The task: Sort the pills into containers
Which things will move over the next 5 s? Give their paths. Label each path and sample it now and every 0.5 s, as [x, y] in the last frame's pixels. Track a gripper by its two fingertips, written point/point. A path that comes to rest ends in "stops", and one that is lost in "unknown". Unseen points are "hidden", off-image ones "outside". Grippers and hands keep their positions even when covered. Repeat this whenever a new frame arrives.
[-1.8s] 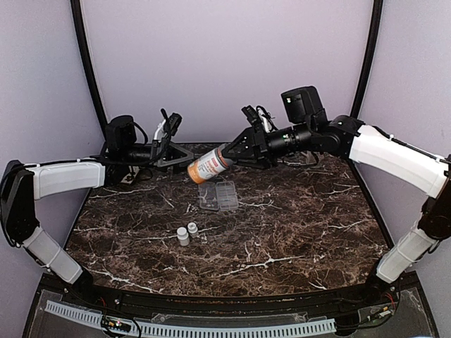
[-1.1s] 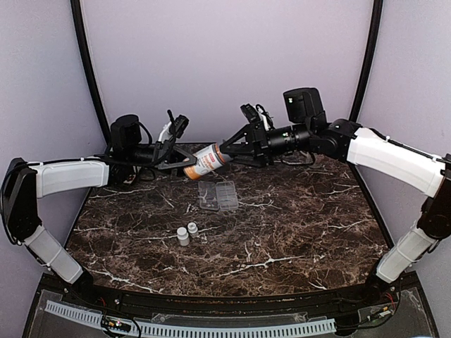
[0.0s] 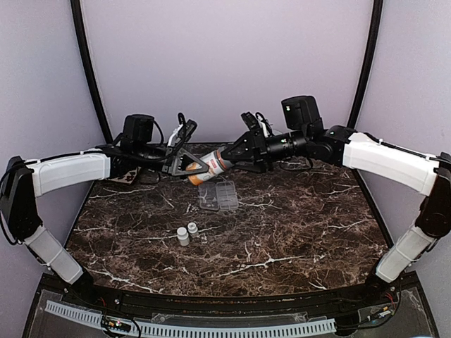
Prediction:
orange and white pill bottle: [208, 167] [210, 156] [208, 146] [207, 139] [205, 144] [206, 146] [208, 145] [209, 146] [210, 149] [211, 152] [211, 154]
grey bottle cap: [226, 157] [228, 151] [227, 142] [226, 137] [224, 143] [224, 144] [225, 143] [227, 145] [228, 149] [229, 153] [229, 155]
robot's left gripper: [208, 172]/[207, 169] [204, 155]/[207, 145] [201, 150]/[203, 136] [203, 148]/[204, 135] [203, 148]/[205, 136] [204, 144]/[203, 136] [206, 144]/[204, 136] [211, 150]/[208, 140] [214, 148]/[209, 136] [215, 155]/[211, 145] [215, 156]/[211, 146]
robot's right gripper: [223, 156]/[230, 164] [225, 148]/[231, 157] [224, 138]/[228, 148] [225, 134]/[227, 145] [223, 139]/[225, 150] [222, 137]/[224, 148] [222, 140]/[227, 147] [225, 153]/[233, 151] [237, 172]/[246, 164] [235, 155]/[253, 150] [226, 150]/[237, 156]

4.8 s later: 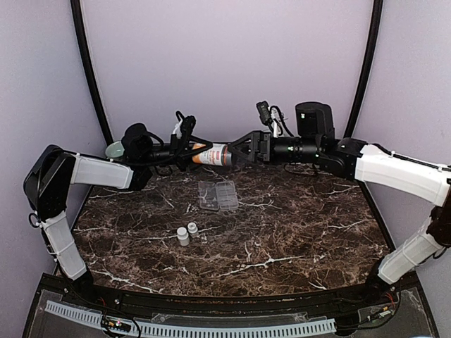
grey bottle cap: [230, 156] [228, 154] [227, 153] [228, 153] [229, 154] [234, 164] [234, 158] [233, 153] stops
robot's right gripper: [228, 148]/[242, 151] [226, 148]/[235, 155] [225, 148]/[234, 155] [224, 151]/[230, 156] [225, 156]/[234, 154] [228, 172]/[240, 160] [238, 175]/[259, 159] [242, 140]/[258, 143] [232, 145]/[241, 158] [230, 146]/[238, 159] [229, 147]/[237, 161]

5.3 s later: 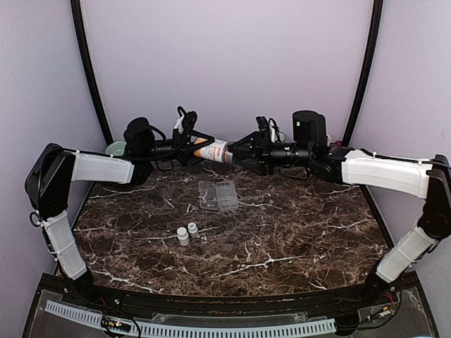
grey bottle cap: [231, 154] [230, 149] [235, 156] [233, 151] [234, 152] [233, 152] [234, 151] [235, 150] [237, 149] [251, 146] [258, 154]
robot's left gripper: [216, 151]/[213, 141] [216, 148]/[212, 138] [221, 154]/[217, 144] [219, 150]/[215, 139] [219, 149]/[215, 139] [218, 148]/[214, 138] [218, 148]/[215, 138] [218, 147]/[215, 137] [220, 147]/[216, 136] [219, 144]/[214, 133] [218, 141]/[213, 130]
robot's right gripper: [229, 149]/[235, 160] [228, 146]/[235, 153] [232, 164]/[244, 157] [235, 170]/[260, 154] [244, 146]/[261, 151] [234, 146]/[242, 162] [231, 147]/[236, 162] [231, 148]/[238, 155] [234, 155]/[243, 151] [248, 152]/[261, 143] [251, 164]/[264, 155]

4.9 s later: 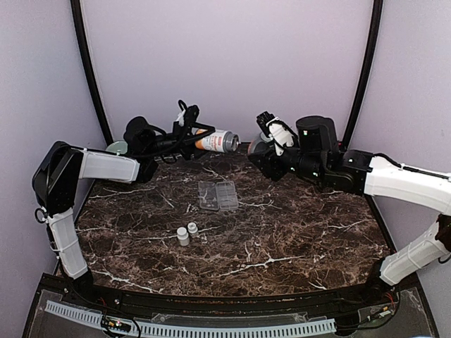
orange and white pill bottle: [216, 140] [214, 144] [209, 160] [206, 166] [207, 172] [209, 178] [209, 179] [211, 181] stops
grey bottle cap: [257, 149] [259, 169] [257, 173] [257, 175] [254, 177] stops
robot's left gripper: [219, 142]/[214, 131] [215, 146]/[210, 135] [211, 161]/[207, 151] [206, 167]/[203, 158] [206, 175]/[206, 167] [208, 178]/[208, 171] [208, 179]/[209, 173] [210, 179]/[212, 174] [211, 183]/[215, 178] stops
robot's right gripper: [250, 157]/[263, 147] [253, 175]/[265, 168] [251, 179]/[264, 174] [251, 180]/[263, 175] [248, 184]/[260, 179] stops

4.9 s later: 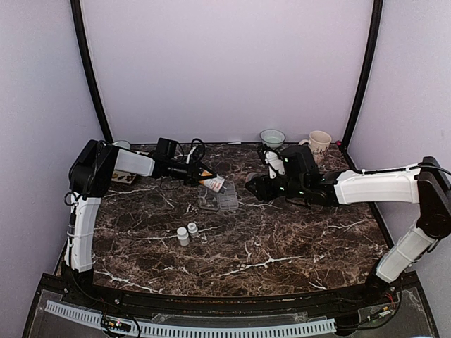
orange and white pill bottle: [213, 182] [212, 181] [211, 180] [210, 180] [213, 182] [215, 181] [211, 177] [207, 170] [205, 160] [202, 151] [202, 151]
grey bottle cap: [253, 179] [253, 180] [253, 180] [253, 180] [253, 180] [253, 180] [252, 179] [250, 176] [240, 165] [230, 155] [226, 152]
robot's left gripper: [212, 181]/[215, 176] [211, 180]/[215, 176] [210, 180]/[214, 176] [209, 179]/[213, 175] [212, 180]/[217, 177] [211, 177]/[217, 175] [207, 176]/[212, 173] [206, 170]/[208, 164] [206, 160]/[204, 151] [203, 153]/[198, 143] [203, 155]/[198, 143]
robot's right gripper: [248, 185]/[259, 181] [247, 186]/[259, 181] [247, 186]/[259, 181] [247, 186]/[259, 181] [247, 186]/[259, 182] [247, 186]/[259, 182] [247, 186]/[258, 182] [245, 182]/[257, 178] [235, 170]/[247, 166] [223, 160]/[236, 156] [220, 159]/[233, 155]

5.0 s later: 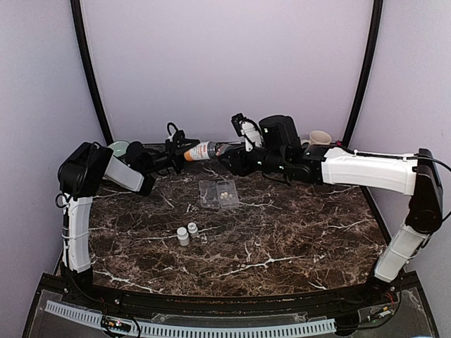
grey bottle cap: [225, 152] [225, 151] [224, 151] [226, 151] [226, 149] [226, 149] [225, 149] [223, 150] [222, 150] [224, 144] [223, 140]
robot's right gripper: [220, 159]/[232, 154] [220, 158]/[231, 153] [219, 159]/[231, 155] [222, 158]/[233, 153] [221, 156]/[232, 151] [220, 156]/[231, 152] [220, 156]/[230, 151] [217, 159]/[227, 154] [218, 158]/[228, 153] [220, 151]/[230, 147] [218, 147]/[228, 142]

